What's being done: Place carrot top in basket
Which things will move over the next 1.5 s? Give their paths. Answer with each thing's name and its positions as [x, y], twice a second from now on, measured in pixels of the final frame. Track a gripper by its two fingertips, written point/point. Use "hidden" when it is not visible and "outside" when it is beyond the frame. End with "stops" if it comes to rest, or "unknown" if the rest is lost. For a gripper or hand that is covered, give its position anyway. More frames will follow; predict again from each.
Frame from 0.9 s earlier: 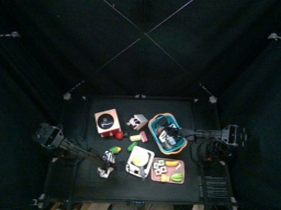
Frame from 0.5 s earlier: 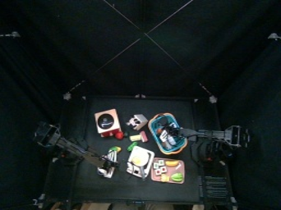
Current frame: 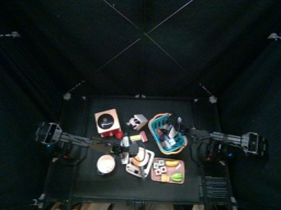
orange toy carrot top: hidden [151, 136] [158, 130] [162, 128]
left gripper: [136, 152]/[135, 158] [153, 133]/[154, 139] [161, 127]/[162, 134] [164, 125]/[166, 132]
right gripper: [166, 136]/[162, 128] [174, 134]/[170, 124] [176, 132]/[173, 122] [177, 132]/[175, 121]

